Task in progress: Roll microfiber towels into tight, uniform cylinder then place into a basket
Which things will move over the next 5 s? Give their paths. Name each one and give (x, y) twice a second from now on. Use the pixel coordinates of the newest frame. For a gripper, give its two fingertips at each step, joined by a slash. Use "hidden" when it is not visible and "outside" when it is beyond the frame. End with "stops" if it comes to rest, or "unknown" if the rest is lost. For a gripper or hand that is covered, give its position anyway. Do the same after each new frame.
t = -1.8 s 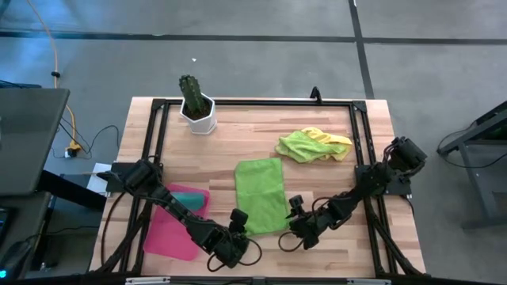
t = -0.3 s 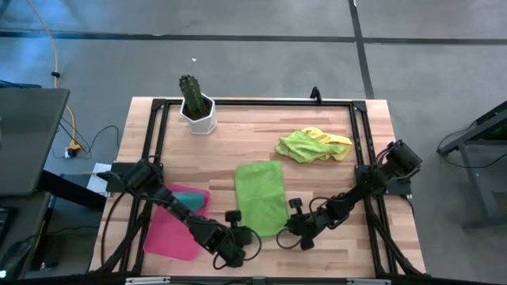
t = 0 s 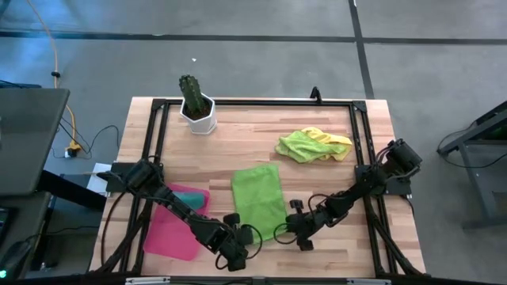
folded green microfiber towel: (260, 203) (261, 203) (261, 204) (263, 199) (264, 195) (265, 190) (265, 189) (264, 189) (264, 189) (267, 191) (272, 192)
robot's left gripper: (244, 244)/(244, 244) (244, 247)/(244, 247) (243, 243)/(244, 244) (242, 228)/(242, 229) (242, 220)/(242, 221) (242, 220)/(242, 220) (243, 220)/(243, 220) (243, 220)/(243, 220) (242, 220)/(243, 220) (242, 220)/(243, 221) (249, 218)/(249, 224)
robot's right gripper: (287, 231)/(287, 231) (288, 233)/(288, 233) (287, 233)/(287, 233) (285, 225)/(285, 225) (284, 222)/(285, 222) (286, 225)/(286, 220) (293, 216)/(291, 209) (283, 226)/(280, 220) (279, 217)/(278, 211) (281, 218)/(281, 216) (284, 224)/(284, 224)

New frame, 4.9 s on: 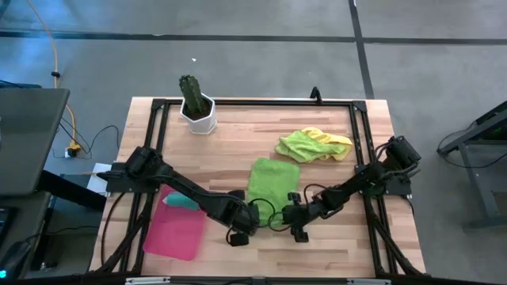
robot's left gripper: (246, 217)/(246, 222) (255, 225)/(253, 232) (256, 223)/(254, 229) (257, 225)/(254, 231) (257, 222)/(255, 228) (257, 223)/(254, 229) (255, 220)/(252, 226) (254, 217)/(252, 223) (255, 218)/(253, 224) (253, 223)/(252, 225) (253, 234)/(253, 235)
robot's right gripper: (284, 224)/(284, 224) (284, 222)/(284, 222) (283, 221)/(283, 221) (283, 221)/(283, 221) (283, 221)/(283, 221) (283, 221)/(283, 221) (282, 221)/(282, 221) (282, 222)/(282, 222) (283, 224)/(283, 224) (285, 229)/(284, 222) (287, 237)/(283, 228)

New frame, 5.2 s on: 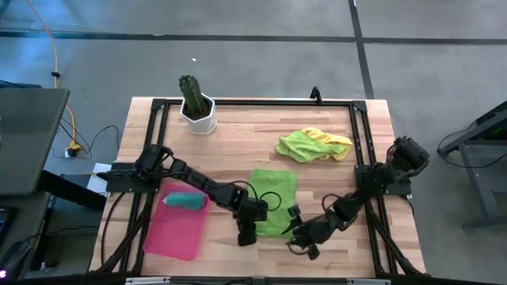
folded green microfiber towel: (272, 203) (272, 203) (272, 203) (278, 206) (285, 211) (286, 211) (287, 210) (289, 210) (290, 210) (286, 217) (282, 221)
robot's left gripper: (254, 234)/(254, 234) (255, 233)/(255, 233) (254, 235)/(254, 235) (255, 234)/(255, 235) (262, 237)/(259, 242) (265, 229)/(263, 233) (262, 229)/(260, 233) (264, 225)/(261, 229) (264, 225)/(262, 229) (253, 245)/(253, 245) (260, 243)/(260, 243)
robot's right gripper: (285, 243)/(281, 234) (284, 240)/(282, 232) (285, 237)/(284, 232) (288, 241)/(288, 240) (291, 246)/(291, 246) (290, 244)/(290, 244) (289, 242)/(289, 242) (288, 241)/(288, 241) (288, 243)/(288, 242) (289, 246)/(288, 239) (292, 254)/(289, 246)

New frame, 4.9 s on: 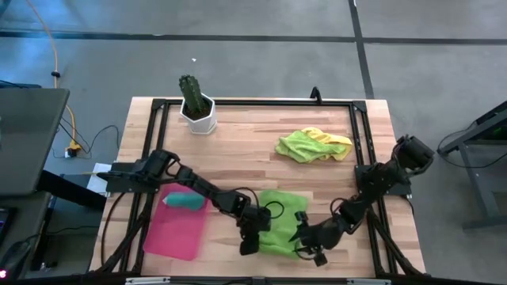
folded green microfiber towel: (281, 223) (285, 214) (286, 205) (286, 203) (286, 203) (287, 205) (290, 207) (296, 211) stops
robot's left gripper: (258, 245)/(258, 245) (266, 235)/(267, 235) (271, 228)/(271, 229) (271, 228)/(271, 228) (271, 228)/(271, 228) (271, 229)/(272, 231) (284, 238)/(280, 242) (273, 228)/(271, 233) (273, 227)/(271, 231) (271, 224)/(268, 234) (266, 229)/(267, 234)
robot's right gripper: (292, 252)/(289, 244) (295, 255)/(292, 246) (298, 239)/(297, 230) (301, 236)/(300, 228) (300, 233)/(299, 225) (300, 228)/(300, 228) (303, 234)/(303, 233) (304, 238)/(304, 238) (301, 238)/(301, 238) stops

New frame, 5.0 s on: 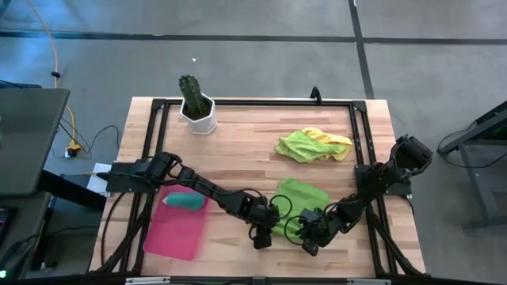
folded green microfiber towel: (297, 211) (279, 208) (281, 212) (287, 212) (289, 207) (290, 201) (288, 197) (286, 195) (286, 193) (288, 192) (272, 200)
robot's left gripper: (266, 229)/(267, 234) (265, 239)/(266, 241) (266, 245)/(267, 249) (273, 238)/(274, 241) (251, 224)/(250, 230) (230, 201)/(229, 206) (232, 190)/(233, 196) (253, 208)/(251, 217) (261, 208)/(257, 218) (260, 209)/(259, 216) (258, 230)/(258, 231)
robot's right gripper: (299, 237)/(299, 237) (294, 222)/(294, 222) (301, 234)/(301, 233) (304, 235)/(304, 235) (303, 233)/(303, 232) (308, 224)/(308, 224) (302, 214)/(302, 214) (291, 216)/(291, 216) (291, 217)/(291, 217) (290, 221)/(290, 221) (290, 222)/(290, 222)

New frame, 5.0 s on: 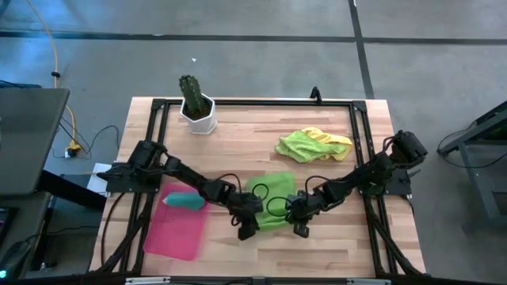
robot's right gripper: (290, 222)/(290, 222) (290, 222)/(290, 222) (294, 229)/(292, 223) (293, 228)/(289, 219) (293, 225)/(290, 217) (294, 226)/(294, 225) (294, 231)/(294, 231) (293, 224)/(293, 224) (292, 223)/(293, 220) (299, 224)/(298, 219) (292, 235)/(290, 227)

